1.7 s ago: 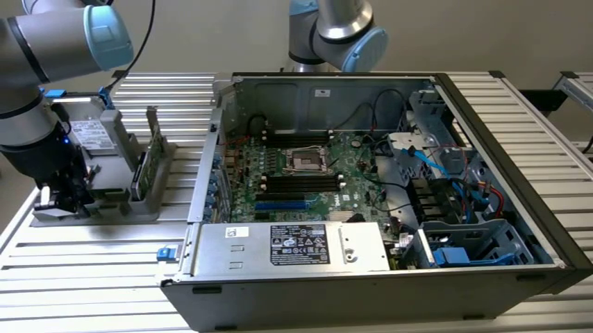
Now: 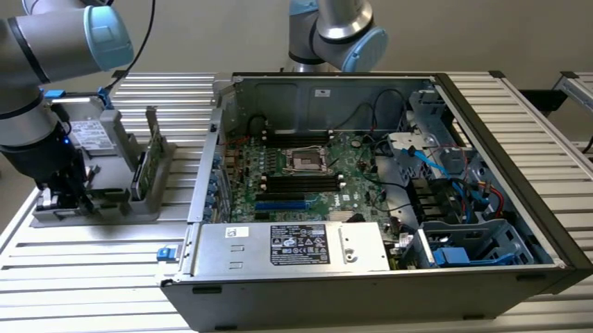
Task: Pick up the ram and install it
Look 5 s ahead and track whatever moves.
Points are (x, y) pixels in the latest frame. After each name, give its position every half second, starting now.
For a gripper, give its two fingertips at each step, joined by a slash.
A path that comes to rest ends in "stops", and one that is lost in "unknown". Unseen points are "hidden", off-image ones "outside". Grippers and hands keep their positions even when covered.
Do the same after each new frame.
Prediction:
green RAM stick: (81, 210) (81, 210) (81, 210) (81, 210) (80, 210) (79, 207) (77, 204) (75, 202) (73, 199) (69, 195) (67, 191)
gripper: (83, 209)/(82, 211) (83, 209)/(82, 211) (83, 209)/(82, 211) (83, 209)/(82, 211) (82, 208)/(82, 210) (81, 206)/(80, 208) (79, 204)/(78, 206) (77, 201)/(77, 203) (76, 198)/(75, 200) (73, 194)/(73, 196) (73, 189)/(72, 191)

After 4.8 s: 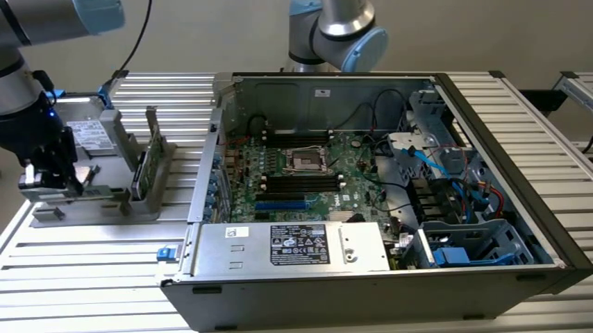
green RAM stick: (68, 193) (67, 186) (70, 179) (79, 172) (87, 165) (95, 157) (106, 149) (117, 141) (128, 133) (141, 129) (154, 124)
gripper: (73, 191)/(72, 193) (73, 185)/(72, 187) (76, 178)/(75, 180) (83, 170)/(82, 172) (92, 162)/(91, 164) (103, 154)/(102, 156) (114, 146)/(113, 148) (125, 138)/(125, 139) (137, 130)/(137, 132) (150, 123)/(150, 125) (163, 117)/(163, 118)

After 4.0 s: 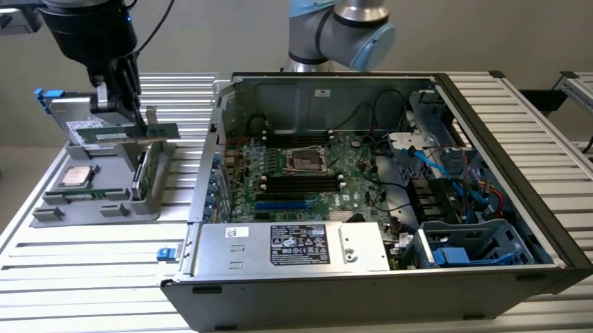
green RAM stick: (128, 133) (141, 129) (154, 124) (167, 119) (180, 115) (194, 113) (209, 111) (226, 111) (242, 110) (259, 110) (272, 111)
gripper: (137, 130)/(137, 132) (150, 123)/(150, 125) (163, 117)/(163, 118) (177, 113)/(177, 115) (190, 111)/(190, 113) (204, 109)/(204, 111) (218, 108)/(218, 110) (234, 107)/(235, 109) (251, 107)/(251, 109) (267, 107)/(268, 108) (283, 107)/(284, 109)

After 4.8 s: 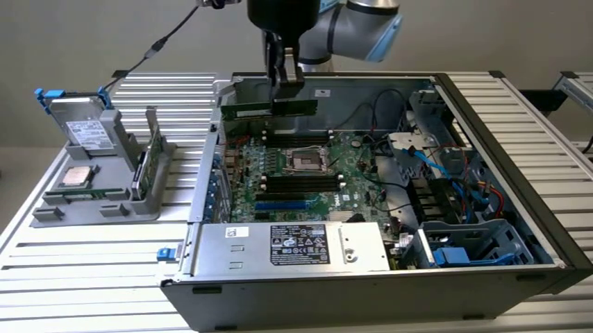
green RAM stick: (269, 110) (278, 113) (286, 117) (295, 120) (304, 124) (308, 124) (309, 123) (309, 120) stops
gripper: (277, 106)/(277, 108) (293, 109)/(293, 111) (306, 113)/(307, 115) (312, 117)/(312, 119) (315, 121)/(315, 123) (315, 122)/(316, 123) (315, 120)/(316, 121) (315, 118)/(316, 119) stops

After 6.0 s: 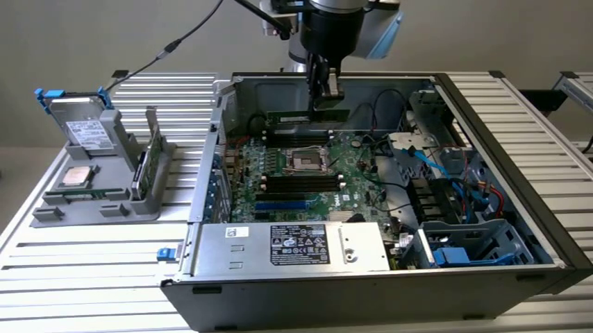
green RAM stick: (308, 117) (307, 121) (305, 124) (304, 127) (303, 130) (303, 133) (303, 136) (304, 139) (304, 142) (305, 145) (306, 147)
gripper: (315, 114)/(315, 116) (314, 118)/(314, 120) (312, 121)/(312, 122) (310, 124)/(311, 126) (310, 127)/(310, 129) (310, 131)/(310, 132) (310, 134)/(310, 136) (310, 137)/(310, 139) (310, 141)/(311, 142) (311, 143)/(311, 145) (312, 146)/(313, 147)

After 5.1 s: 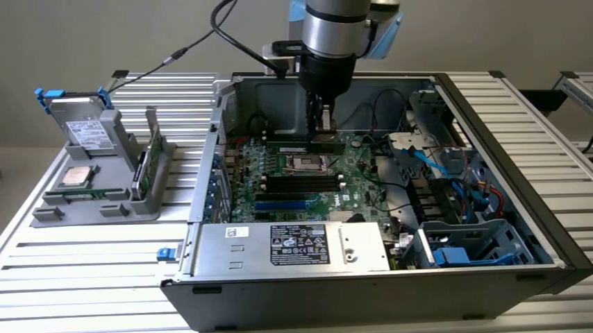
green RAM stick: (306, 148) (305, 151) (305, 154) (304, 158) (304, 161) (304, 164) (303, 167) (303, 170) (303, 173) stops
gripper: (312, 147)/(313, 148) (312, 150)/(312, 151) (311, 154)/(312, 155) (311, 157)/(311, 158) (310, 160)/(311, 161) (310, 163)/(310, 164) (310, 165)/(310, 167) (309, 168)/(310, 169) (309, 171)/(309, 172) (309, 173)/(309, 175) (309, 176)/(309, 177)

